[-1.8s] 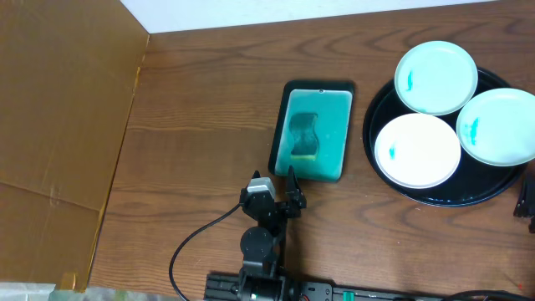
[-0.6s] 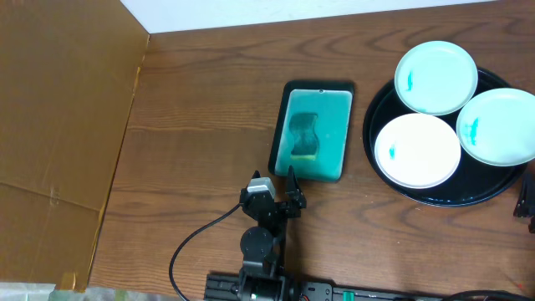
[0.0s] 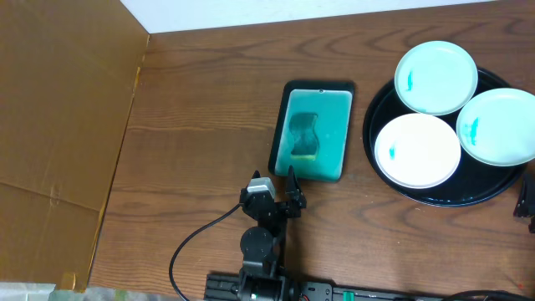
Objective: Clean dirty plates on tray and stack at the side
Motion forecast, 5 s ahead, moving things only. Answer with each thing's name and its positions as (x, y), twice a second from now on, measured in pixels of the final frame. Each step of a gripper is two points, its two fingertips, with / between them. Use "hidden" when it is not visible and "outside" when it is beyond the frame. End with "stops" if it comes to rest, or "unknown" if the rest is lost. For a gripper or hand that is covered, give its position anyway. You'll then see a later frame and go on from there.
green and yellow sponge: (304, 135) (304, 135) (304, 135) (304, 135) (304, 135) (305, 136) (307, 136) (308, 135) (307, 135) (302, 125) (293, 116)
left gripper: (257, 171)/(291, 166) (254, 157)/(293, 157) (240, 132)/(295, 130) (266, 122)/(309, 120) (283, 126)/(319, 125) (294, 134)/(317, 134) (299, 133)/(315, 133) (299, 128)/(316, 128) (299, 133)/(315, 133) (294, 123)/(311, 124) (285, 112)/(302, 114)

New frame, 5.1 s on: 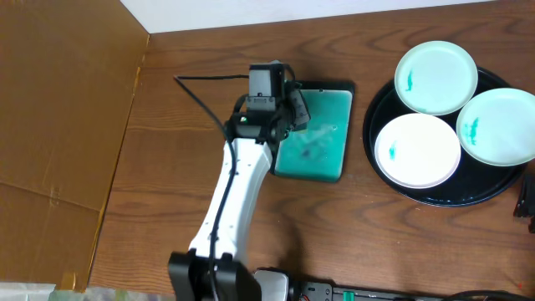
green and yellow sponge: (291, 114) (290, 114) (299, 126) (303, 125) (307, 116) (338, 123) (381, 135) (423, 147) (427, 149) stops
left gripper: (283, 110)/(300, 112) (282, 111)/(299, 113) (290, 124)/(307, 126) (295, 123)/(311, 125) (298, 114)/(314, 117) (329, 121)/(345, 125) (372, 132)/(388, 138) (413, 143)/(430, 151) (385, 128)/(411, 138) (338, 106)/(373, 116) (339, 108)/(374, 118)
right gripper: (527, 173)/(533, 177) (527, 173)/(533, 177) (527, 173)/(533, 177) (527, 173)/(533, 177) (527, 173)/(533, 177) outside outside outside outside (451, 152)/(461, 159) (449, 148)/(457, 156)

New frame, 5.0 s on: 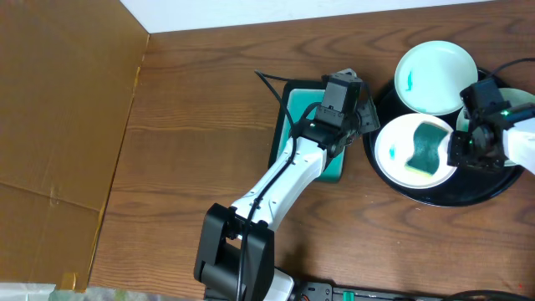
green and yellow sponge: (427, 149) (427, 149) (427, 149) (427, 149) (427, 149) (427, 149) (428, 150) (405, 135) (392, 128) (402, 130) (404, 129)
mint green plate: (436, 78) (436, 78) (436, 78) (436, 78) (436, 78) (436, 78) (436, 78) (441, 75) (445, 75) (444, 75) (450, 75)
left gripper: (339, 108)/(374, 118) (342, 109)/(377, 121) (363, 122)/(396, 135) (397, 135)/(428, 151) (412, 141)/(435, 154) (419, 144)/(434, 154) (420, 145)/(435, 155) (398, 132)/(412, 140) (385, 124)/(400, 132) (395, 127)/(409, 135) (397, 126)/(411, 134)

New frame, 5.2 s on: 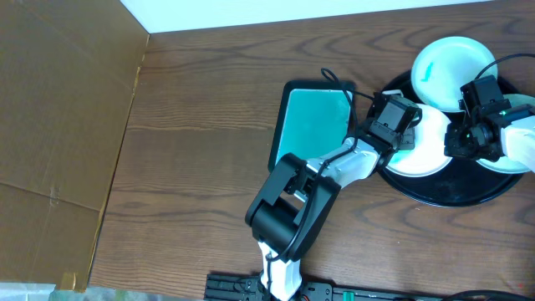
green and yellow sponge: (403, 128) (400, 126) (409, 124) (403, 128) (375, 110) (344, 100) (322, 107) (322, 107) (322, 107) (322, 107) (315, 108)
white plate: (414, 140) (414, 139) (414, 139) (414, 140) (414, 141) (414, 141) (414, 141) (414, 141) (413, 140) (417, 129) (428, 110)
left gripper: (396, 125)/(410, 133) (392, 124)/(407, 131) (400, 121)/(415, 129) (395, 125)/(409, 133) (366, 109)/(382, 115) (335, 100)/(353, 104) (313, 105)/(331, 109) (313, 105)/(331, 109) (313, 105)/(331, 109) (313, 105)/(331, 109) (307, 106)/(324, 109)
right gripper: (446, 140)/(451, 146) (446, 140)/(451, 146) (446, 140)/(451, 146) (446, 140)/(451, 146) (446, 139)/(452, 146) (445, 137)/(453, 146) (440, 138)/(449, 147) (436, 141)/(444, 148) (437, 134)/(443, 140) (439, 125)/(445, 131) (443, 105)/(449, 109)

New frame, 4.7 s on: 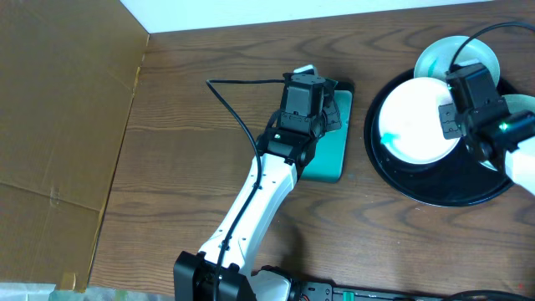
green and yellow sponge: (322, 107) (309, 109) (304, 112) stops
white plate: (420, 120) (434, 101) (437, 95) (419, 105) (476, 71) (526, 69) (533, 77) (533, 85) hidden hidden hidden
left gripper: (313, 105)/(331, 109) (301, 107)/(318, 110) (296, 110)/(312, 113) stops
right gripper: (441, 120)/(446, 125) (445, 92)/(451, 95) (438, 76)/(444, 79) (427, 93)/(433, 97) outside outside outside outside outside (476, 81)/(486, 89) (479, 83)/(486, 90)

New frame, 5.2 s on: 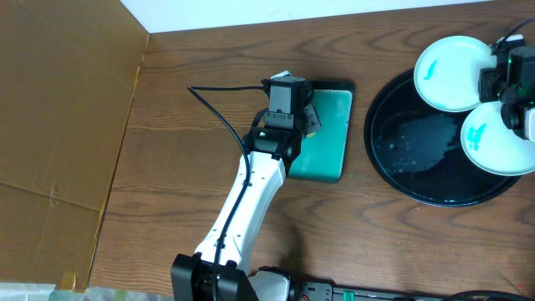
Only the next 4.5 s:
green and yellow sponge: (303, 114) (303, 114) (308, 114) (344, 105) (376, 106) (401, 118) (397, 119) (394, 111) (398, 113) (401, 115)
mint green plate: (456, 74) (448, 75) (427, 105) (417, 121) (415, 125) stops
mint green plate: (505, 136) (505, 136) (505, 136) (503, 137) (499, 147) (498, 150) stops
left gripper: (295, 111)/(312, 114) (295, 111)/(312, 114) (298, 111)/(315, 114) (333, 104)/(349, 109) (364, 105)/(380, 111) (392, 115)/(406, 123) (390, 116)/(404, 124) (387, 109)/(401, 117) (391, 111)/(405, 119) (394, 113)/(408, 121)
right gripper: (480, 84)/(487, 90) (479, 82)/(484, 87) (465, 93)/(470, 98) (448, 109)/(454, 115) (449, 115)/(454, 121) stops

